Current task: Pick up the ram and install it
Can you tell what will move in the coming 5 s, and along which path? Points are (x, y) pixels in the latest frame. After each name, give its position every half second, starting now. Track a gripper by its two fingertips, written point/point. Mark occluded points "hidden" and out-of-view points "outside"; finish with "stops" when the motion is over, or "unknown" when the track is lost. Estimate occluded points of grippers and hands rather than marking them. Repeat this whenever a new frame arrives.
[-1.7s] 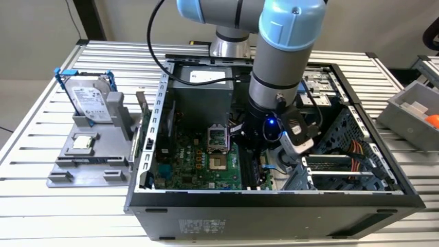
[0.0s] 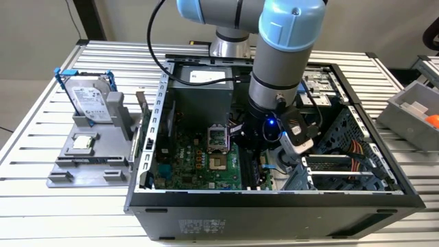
gripper: (254, 159)/(254, 159) (254, 159)/(254, 159) (254, 159)/(254, 159) (273, 156)/(236, 156) (274, 155)/(236, 155) (276, 150)/(237, 151) (277, 149)/(237, 149) (256, 152)/(256, 152) stops

